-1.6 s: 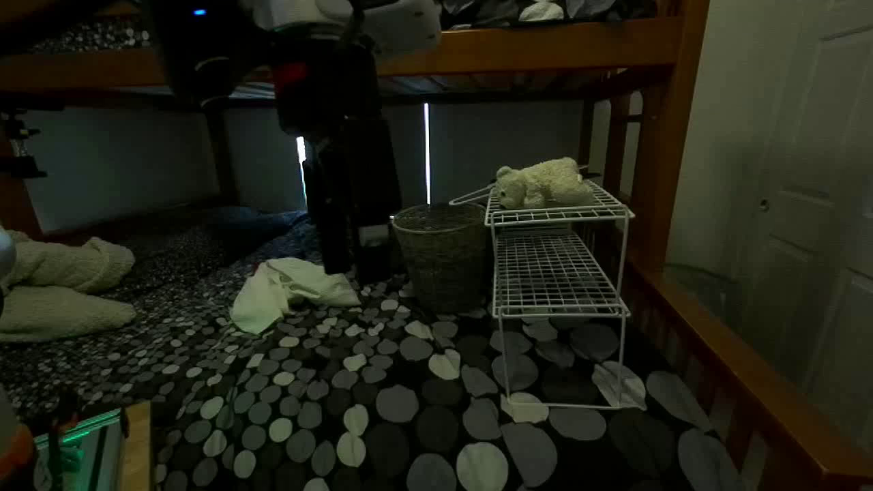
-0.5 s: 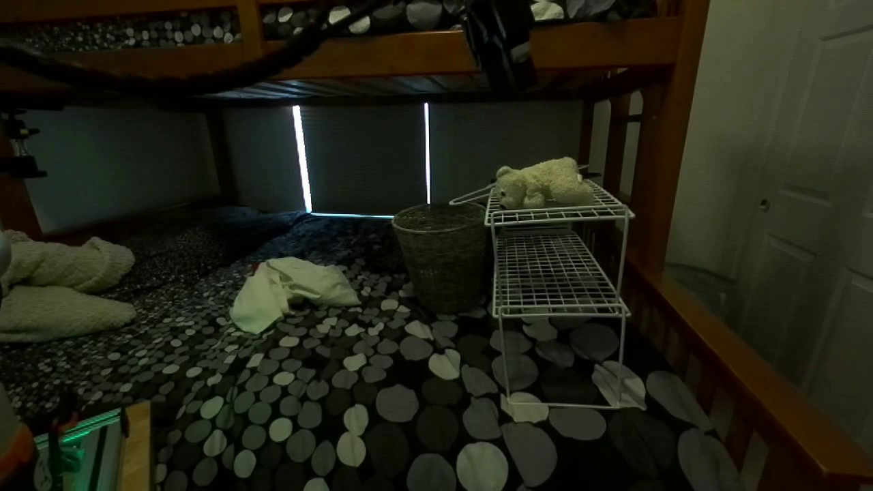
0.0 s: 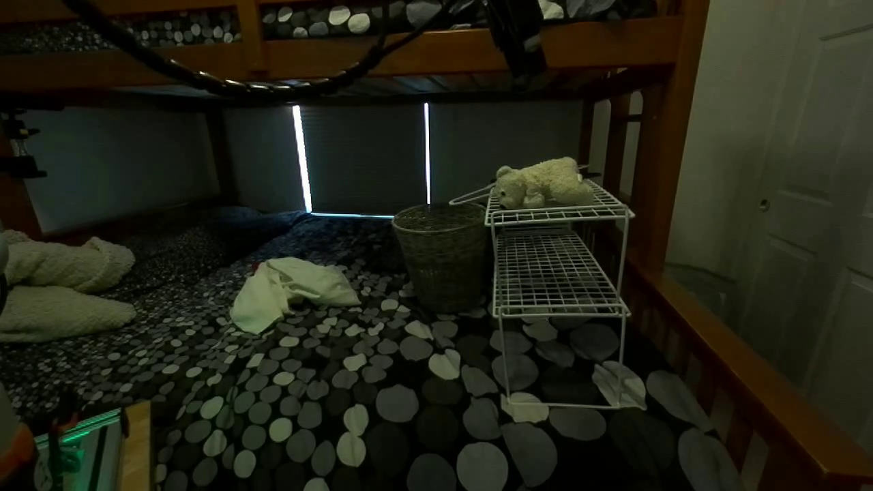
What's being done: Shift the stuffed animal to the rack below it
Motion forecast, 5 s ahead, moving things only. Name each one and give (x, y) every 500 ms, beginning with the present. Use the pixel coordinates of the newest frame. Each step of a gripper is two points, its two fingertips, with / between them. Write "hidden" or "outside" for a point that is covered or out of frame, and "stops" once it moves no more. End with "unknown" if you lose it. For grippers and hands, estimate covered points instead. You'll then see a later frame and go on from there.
white stuffed bear: (543, 184) (543, 184) (543, 184) (544, 184) (546, 184) (549, 184) (518, 148) (485, 109) (452, 70) (418, 127) (384, 185)
gripper: (541, 72)/(523, 76) (514, 125)/(508, 118) (497, 165)/(501, 155) (510, 179)/(510, 175) (518, 184)/(516, 183) (522, 184)/(522, 184) (522, 147)/(522, 147) (482, 64)/(480, 64) (433, 54)/(431, 53) (419, 74)/(417, 73) (356, 136)/(356, 135)

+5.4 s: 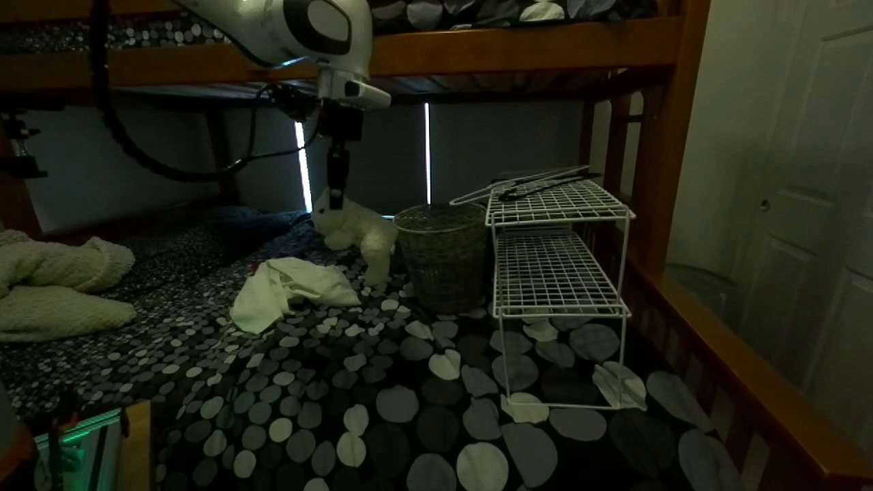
white stuffed bear: (357, 230) (361, 264) (415, 252) (440, 251) (461, 250) (465, 256) (482, 271) (513, 263) (521, 250) (511, 275) (510, 274)
gripper: (338, 211)/(339, 211) (337, 241)/(338, 241) (391, 239)/(391, 239) (427, 247)/(427, 248) (435, 242)/(435, 243) (437, 247)/(438, 248) (457, 269)/(458, 267) (489, 255)/(489, 253) (495, 245)/(494, 241) (492, 259)/(490, 242) (453, 233)/(445, 219)

